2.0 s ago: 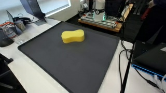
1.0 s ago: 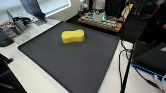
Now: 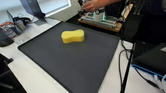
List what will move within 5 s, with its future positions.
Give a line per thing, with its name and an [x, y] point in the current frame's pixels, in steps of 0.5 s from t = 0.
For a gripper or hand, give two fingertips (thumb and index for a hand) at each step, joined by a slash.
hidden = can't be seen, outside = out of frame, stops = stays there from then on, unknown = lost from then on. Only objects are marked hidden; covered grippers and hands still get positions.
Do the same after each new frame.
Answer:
thin wooden stick: hidden hidden hidden hidden hidden hidden hidden hidden [62, 28] [65, 37] [73, 44]
human hand: [83, 6]/[84, 9] outside outside outside outside [150, 6]/[149, 10] [150, 5]/[149, 9] [151, 4]/[150, 8] [151, 3]/[150, 7] [157, 3]/[156, 7] [158, 3]/[157, 6]
gripper: outside outside outside outside outside outside [58, 17]/[60, 17] [58, 22]/[60, 22] [59, 25]/[61, 25] [63, 34]/[64, 34] [72, 41]/[73, 42]

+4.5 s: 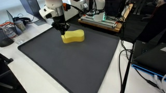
thin wooden stick: [64, 36] [73, 43] hidden [85, 40] [88, 33] [91, 23] [92, 15] [90, 13] [84, 9] hidden [69, 5]
human hand: [157, 3]/[156, 7] [158, 3]/[157, 6] [158, 3]/[157, 6] [157, 3]/[156, 6] [156, 3]/[155, 7] [155, 3]/[154, 7] [154, 3]/[153, 7] [153, 4]/[152, 8] [153, 4]/[151, 7] [152, 3]/[150, 7] [149, 3]/[143, 6]
gripper: [62, 33]/[64, 33] [71, 41]/[73, 42] [79, 41]/[80, 41] [85, 39]/[86, 40] [90, 33]/[91, 34] [94, 21]/[96, 21] [91, 11]/[93, 11] [89, 9]/[90, 10] outside outside outside

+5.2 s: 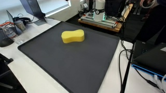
thin wooden stick: [69, 5] [64, 8] [59, 12] [58, 15] [57, 18] [58, 21] [58, 24] [59, 28] [59, 33] [61, 38] [64, 42]
human hand: [148, 2]/[141, 6] [149, 9]/[142, 14] [151, 16]/[144, 22] [159, 20]/[154, 26] [160, 19]/[157, 25] [155, 13]/[154, 18] [151, 7]/[150, 11] [150, 5]/[150, 10] [150, 5]/[150, 9] [151, 4]/[151, 8] [154, 3]/[153, 7]
gripper: [67, 1]/[68, 0] [63, 3]/[63, 3] [57, 8]/[58, 7] [56, 11]/[56, 11] [55, 16]/[56, 16] [55, 20]/[56, 20] [55, 21]/[56, 21] [51, 23]/[52, 22] [52, 29]/[53, 29] [57, 36]/[58, 35] [62, 39]/[63, 39]

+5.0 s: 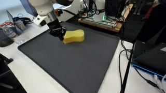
yellow sponge: [73, 36] [73, 36] [73, 36] [73, 36] [73, 36] [73, 36] [73, 36] [72, 34] [72, 33] [71, 32] [69, 29]
thin wooden stick: [64, 42] [70, 36] [70, 26] [66, 23] [62, 20] [64, 24] [64, 28] [64, 31] [64, 31] [63, 31] hidden
gripper: [62, 39]/[63, 39] [69, 33]/[70, 33] [69, 23]/[71, 23] [64, 15]/[65, 15] [61, 16]/[62, 16] [63, 21]/[64, 21] [63, 25]/[64, 25] [62, 28]/[63, 28] [62, 29]/[63, 29] [62, 30]/[63, 30] [61, 31]/[62, 31]

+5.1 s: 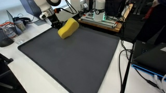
yellow sponge: [68, 28] [68, 28] [68, 28] [68, 28] [69, 29] [72, 30] [76, 34] stops
thin wooden stick: hidden hidden hidden hidden hidden [65, 33] [69, 32] [69, 30] [65, 25] [60, 21] [60, 24]
gripper: [61, 31]/[62, 31] [61, 31]/[62, 31] [61, 32]/[61, 31] [61, 32]/[61, 31] [61, 31]/[62, 31] [63, 31]/[64, 31] [67, 29]/[68, 29] [68, 27]/[70, 27] [63, 21]/[65, 21] [57, 14]/[58, 14] [57, 19]/[58, 19]

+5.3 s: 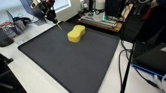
thin wooden stick: [59, 26] [58, 29] [60, 35] [62, 38] [63, 40] [65, 42] [67, 42] [68, 42] [71, 41] hidden hidden
human hand: [152, 3]/[151, 7] [152, 3]/[151, 7] [152, 3]/[151, 7] [153, 3]/[152, 7] [154, 3]/[153, 7] stops
gripper: [57, 23]/[57, 23] [55, 27]/[56, 26] [57, 33]/[58, 32] [60, 38]/[61, 38] [61, 39]/[62, 39] [63, 39]/[64, 40] [65, 39]/[66, 40] [66, 39]/[67, 40] [70, 38]/[71, 39] [72, 37]/[73, 38] [76, 37]/[77, 38]

